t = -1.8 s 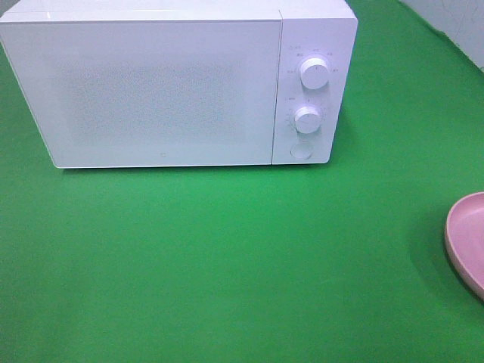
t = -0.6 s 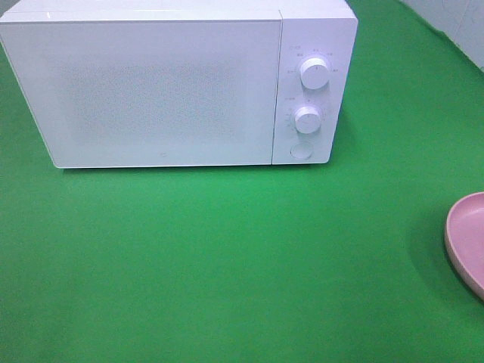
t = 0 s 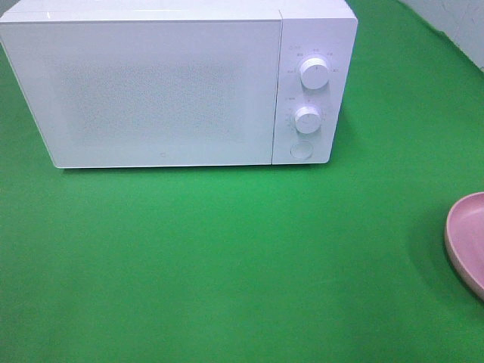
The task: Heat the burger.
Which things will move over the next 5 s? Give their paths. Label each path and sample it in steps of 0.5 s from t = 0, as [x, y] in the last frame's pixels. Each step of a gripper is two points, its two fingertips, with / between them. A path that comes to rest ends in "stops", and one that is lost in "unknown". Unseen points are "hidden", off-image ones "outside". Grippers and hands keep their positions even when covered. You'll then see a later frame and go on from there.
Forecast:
black robot gripper: outside outside outside [455, 94]/[482, 110] [390, 130]/[481, 147] [349, 144]/[469, 163] [328, 152]/[446, 177] [335, 152]/[408, 188] [341, 151]/[371, 200] [340, 161]/[347, 199] [333, 178]/[334, 191]

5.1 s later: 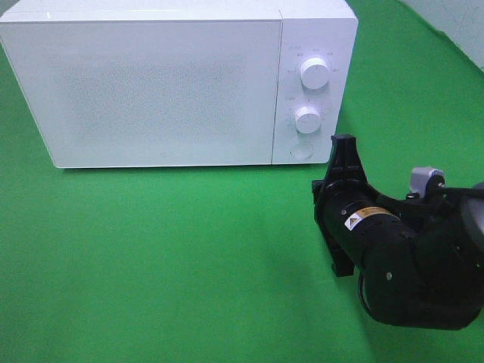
white microwave door: [151, 94] [151, 94] [151, 94] [151, 94] [151, 94] [151, 94] [151, 96] [137, 117] [103, 153] [79, 171] [76, 172]
black robot gripper: [331, 181]/[331, 189] [318, 164]/[318, 170] [308, 156]/[308, 162] [306, 150]/[306, 156] [306, 149]/[306, 153] [303, 148]/[303, 152] [301, 147]/[301, 151] [301, 146]/[301, 151] [302, 147]/[302, 151] [302, 156]/[302, 161] [297, 179]/[299, 184]

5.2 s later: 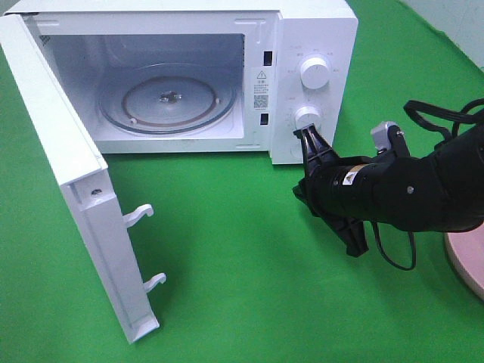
black robot gripper: [295, 188]/[297, 194] [296, 218]/[300, 222] [318, 248]/[322, 257] [356, 262]/[373, 268] [395, 275]/[423, 278] [409, 273]/[439, 270] [422, 271]/[455, 262] [426, 273]/[462, 260] [434, 272]/[465, 259] [452, 266]/[469, 256] [461, 268]/[472, 258]

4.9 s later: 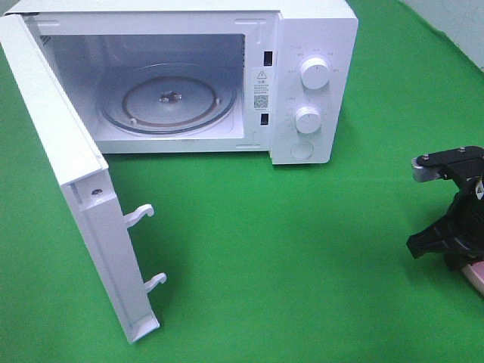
pink plate: [482, 247] hidden hidden hidden hidden [482, 231] [475, 232] [453, 229] [427, 218] [401, 203] [358, 200]
burger: hidden hidden hidden hidden hidden hidden [482, 212] [472, 203] [445, 189] [413, 169] [355, 166]
black robot gripper: [457, 267]/[469, 257] [478, 272]/[482, 263] [480, 279]/[482, 269] [477, 283]/[482, 273] [482, 284]/[482, 274] [482, 280]/[482, 270] [471, 285]/[474, 274] [455, 283]/[460, 273] [439, 273]/[442, 262] [417, 260]/[420, 250] [386, 260]/[389, 250]

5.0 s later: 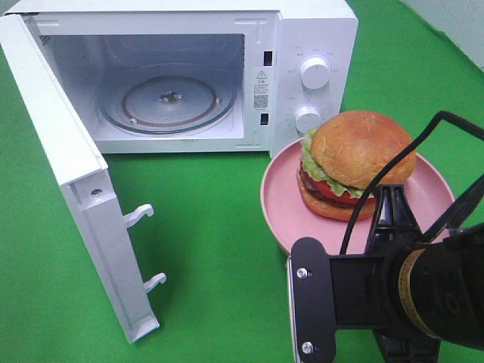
pink plate: [358, 200] [321, 211] [287, 220] [274, 203] [275, 200] [266, 200] [251, 194] [234, 186] [217, 178] [194, 163] [184, 157]
burger: [355, 166] [313, 171] [275, 176] [257, 163] [254, 163] [247, 164] [231, 160] [213, 155] [196, 150] [177, 133] [166, 129]
black robot gripper: [386, 260]/[389, 250] [363, 267]/[366, 257] [343, 274]/[345, 263] [335, 248]/[337, 237] [343, 237]/[345, 227] [338, 233]/[341, 222] [320, 223]/[323, 213] [299, 212]/[302, 202] [278, 200]/[281, 191] [252, 181]/[254, 172] [237, 172]/[240, 163]

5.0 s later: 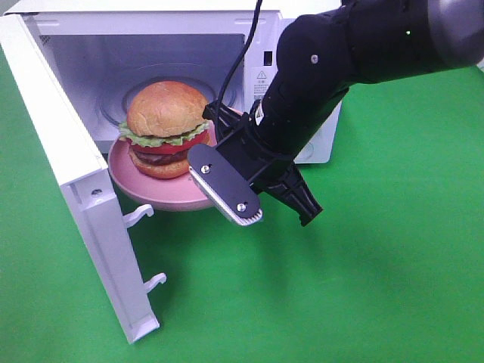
pink plate: [184, 157] [169, 138] [166, 127] [162, 115] [157, 104] stops
burger: [166, 129] [154, 112] [153, 100] [151, 88] [148, 76] stops
black robot gripper: [237, 172]/[240, 163] [219, 154]/[221, 144] [209, 142]/[212, 134] [200, 131]/[202, 123] [190, 121]/[192, 113] [187, 118]/[189, 110] [187, 116]/[189, 109] [181, 117]/[184, 110] [177, 124]/[186, 106] [187, 132]/[195, 102] [198, 144]/[206, 106]

